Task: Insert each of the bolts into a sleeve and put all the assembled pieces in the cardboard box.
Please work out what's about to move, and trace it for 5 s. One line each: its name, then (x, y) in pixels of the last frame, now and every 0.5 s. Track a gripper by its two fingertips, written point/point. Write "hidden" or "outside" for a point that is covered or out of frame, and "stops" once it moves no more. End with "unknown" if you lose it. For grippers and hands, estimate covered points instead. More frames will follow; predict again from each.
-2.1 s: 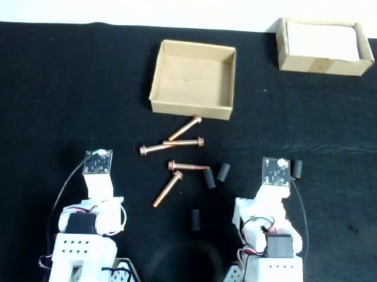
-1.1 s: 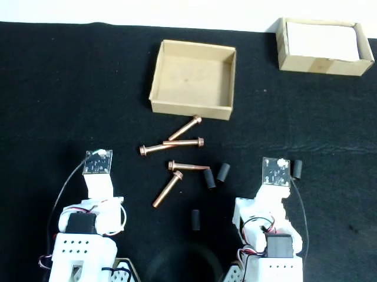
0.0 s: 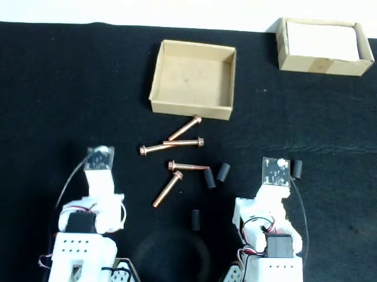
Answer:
left gripper: (105, 175)/(111, 175) (81, 151)/(88, 151) (54, 148)/(64, 148) (88, 155)/(102, 153) (109, 161)/(138, 157) (130, 170)/(163, 165) (140, 171)/(172, 166) (140, 163)/(173, 159) (140, 162)/(174, 158) (135, 165)/(168, 161) (133, 176)/(167, 168)
right gripper: (252, 183)/(258, 183) (252, 183)/(258, 183) (252, 183)/(258, 183) (248, 165)/(265, 167) (269, 162)/(294, 166) (287, 165)/(312, 175) (290, 165)/(315, 178) (289, 166)/(314, 178) (289, 164)/(312, 175) (289, 167)/(311, 175) (289, 173)/(311, 177)

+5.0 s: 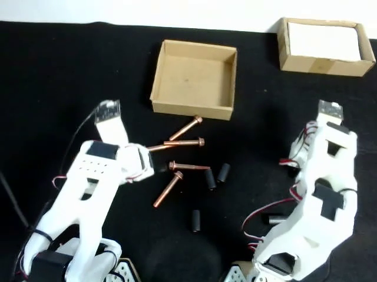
copper bolt: (159, 148) (159, 148) (159, 148) hidden (159, 148) (159, 148) (160, 150) (163, 153) (157, 147) (148, 131) (145, 138)
copper bolt: (184, 142) (184, 142) (184, 142) (184, 142) (184, 142) (184, 142) (185, 145) (187, 150) stops
left gripper: (133, 176)/(167, 168) (133, 177)/(166, 169) (131, 161)/(150, 154) (139, 156)/(160, 152) (143, 152)/(160, 155) (138, 147)/(152, 154) (140, 147)/(150, 150) (146, 148)/(154, 144) (145, 140)/(153, 135) (141, 121)/(150, 120) (141, 125)/(151, 126)
right gripper: (289, 173)/(311, 177) (283, 166)/(307, 171) (285, 163)/(312, 166) (283, 170)/(310, 168) (279, 181)/(306, 177) (274, 184)/(301, 179) (272, 182)/(298, 176) (271, 181)/(298, 174) (280, 168)/(298, 165) (274, 169)/(286, 168) (249, 163)/(262, 161)

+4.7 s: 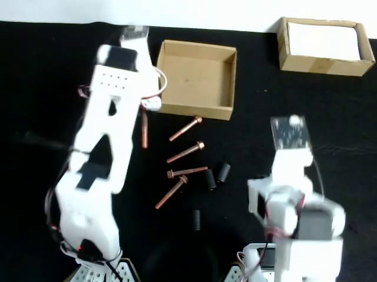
copper bolt: (144, 126) (145, 146) (166, 131) (209, 121) (231, 118) (235, 120) (238, 124) (236, 142) (236, 156) (237, 131) (224, 87)
black sleeve: hidden (239, 151) (239, 151) (236, 151) (236, 151) (236, 150) (236, 150) (236, 150) (236, 150) (238, 123) hidden
left gripper: (140, 115)/(149, 115) (143, 131)/(152, 133) (162, 119)/(172, 120) (204, 107)/(214, 110) (225, 104)/(236, 108) (230, 106)/(240, 110) (235, 111)/(245, 114) (231, 126)/(244, 132) (211, 149)/(225, 157) (165, 151)/(174, 155) (128, 159)/(135, 160)
right gripper: (266, 176)/(279, 175) (238, 154)/(251, 152) (232, 149)/(246, 148) (229, 151)/(243, 149) (229, 151)/(243, 149) (229, 150)/(243, 149) (229, 150)/(243, 149) (229, 150)/(243, 149) (229, 149)/(244, 149) (231, 122)/(246, 122) (218, 80)/(231, 77)

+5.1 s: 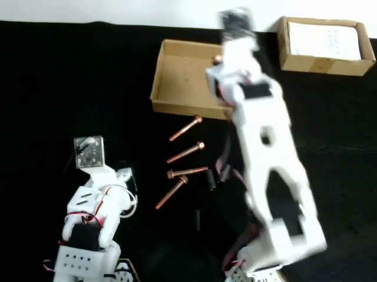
copper bolt: (220, 78) hidden hidden hidden hidden (190, 106) (190, 106) (190, 106) hidden hidden hidden
black sleeve: (223, 172) (223, 172) hidden hidden hidden hidden hidden hidden hidden hidden (350, 190)
left gripper: (121, 161)/(128, 162) (115, 157)/(121, 157) (112, 157)/(118, 157) (110, 157)/(116, 157) (109, 157)/(115, 157) (107, 157)/(113, 157) (107, 157)/(113, 157) (107, 157)/(113, 157) (133, 146)/(139, 149) (158, 136)/(164, 141) (176, 129)/(183, 137)
right gripper: (215, 71)/(227, 68) (198, 98)/(204, 90) (191, 108)/(195, 98) (202, 131)/(211, 123) (214, 155)/(227, 147) (226, 178)/(243, 172) (232, 170)/(246, 167) (239, 162)/(248, 163) (278, 171)/(288, 175) (317, 180)/(328, 187) (344, 185)/(356, 194)

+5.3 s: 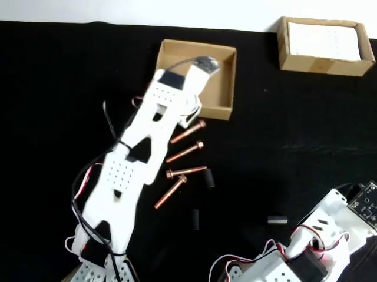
copper bolt: (189, 132) (191, 133) hidden hidden hidden hidden hidden (170, 127) (207, 113) (244, 106) (249, 110)
black sleeve: (356, 190) (349, 188) (345, 185) (341, 182) (330, 177) (291, 166) (258, 155) (249, 142) (246, 141) stops
left gripper: (180, 127)/(188, 137) (193, 126)/(200, 135) (195, 120)/(201, 128) (196, 113)/(202, 121) (191, 109)/(197, 116) (161, 115)/(168, 120) (141, 119)/(150, 123) (165, 115)/(175, 117) (203, 99)/(214, 103) (242, 91)/(252, 96) (247, 96)/(258, 100)
right gripper: (349, 186)/(361, 195) (343, 183)/(355, 193) (338, 180)/(351, 189) (334, 176)/(347, 186) (322, 172)/(337, 181) (283, 163)/(299, 167) (250, 153)/(266, 154) (242, 141)/(257, 142) (239, 140)/(253, 140) stops

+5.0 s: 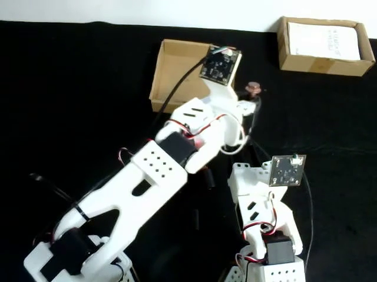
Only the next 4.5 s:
copper bolt: (249, 110) (249, 113) (249, 116) (244, 137) (240, 147) (247, 105) hidden hidden hidden (206, 93)
black sleeve: (245, 143) (245, 143) (245, 143) (245, 143) (240, 140) (247, 97) hidden hidden hidden (207, 94)
left gripper: (247, 96)/(258, 100) (247, 100)/(257, 105) (247, 103)/(258, 107) (241, 124)/(254, 130) (230, 142)/(252, 155) (152, 148)/(165, 155) (109, 144)/(116, 144) (102, 150)/(109, 150) (103, 153)/(109, 153) (103, 153)/(109, 153)
right gripper: (238, 142)/(252, 142) (238, 142)/(252, 142) (238, 142)/(252, 142) (238, 142)/(253, 142) (233, 140)/(249, 139) (240, 95)/(255, 96) (221, 81)/(232, 77) (206, 94)/(212, 86) (203, 106)/(211, 93) (206, 106)/(225, 92)

